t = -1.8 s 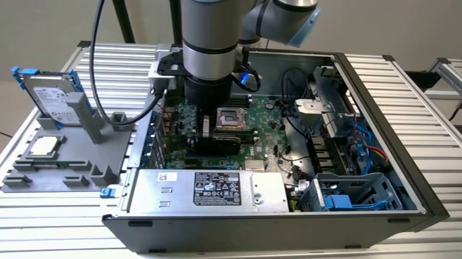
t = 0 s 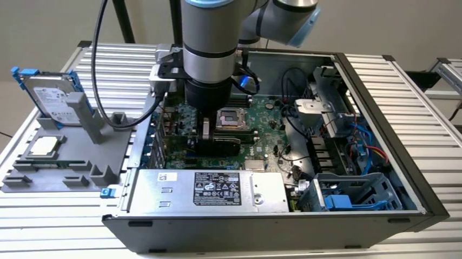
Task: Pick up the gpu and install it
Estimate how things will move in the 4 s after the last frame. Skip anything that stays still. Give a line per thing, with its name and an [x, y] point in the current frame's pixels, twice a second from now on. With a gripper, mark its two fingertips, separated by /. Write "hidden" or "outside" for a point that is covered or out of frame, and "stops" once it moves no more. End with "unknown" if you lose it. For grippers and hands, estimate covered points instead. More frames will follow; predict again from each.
gripper: [206, 145]/[206, 145] [206, 146]/[206, 146] [206, 146]/[206, 146] [207, 127]/[206, 159] [207, 127]/[206, 159] [207, 124]/[206, 156] [207, 116]/[206, 149] [206, 135]/[206, 135] [206, 135]/[206, 135]

